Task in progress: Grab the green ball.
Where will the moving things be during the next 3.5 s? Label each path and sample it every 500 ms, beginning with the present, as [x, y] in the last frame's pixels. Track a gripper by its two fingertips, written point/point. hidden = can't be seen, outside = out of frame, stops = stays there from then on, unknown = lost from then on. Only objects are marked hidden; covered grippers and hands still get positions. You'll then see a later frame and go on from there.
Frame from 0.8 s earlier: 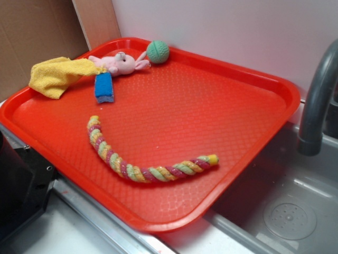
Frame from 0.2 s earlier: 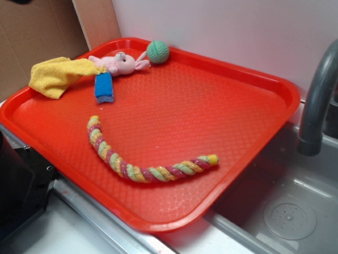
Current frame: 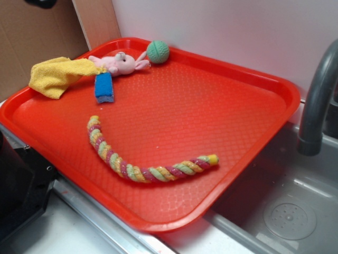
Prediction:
green ball: [158, 52] [158, 52] [158, 52] [158, 52] [158, 52] hidden hidden [83, 4]
pink plush bunny: [119, 63] [119, 63] [119, 63] [119, 63] [119, 63] [118, 65] [115, 67] [114, 69]
yellow cloth: [60, 75] [60, 75] [60, 75] [60, 75] [60, 75] [58, 76] [56, 78] [54, 79]
robot's right gripper: [33, 6]/[58, 14] [69, 18]/[91, 25] [70, 19]/[91, 26] [111, 42]/[132, 48] [136, 54]/[156, 61] [155, 68]/[171, 76] [110, 48]/[119, 54] [80, 28]/[86, 32]

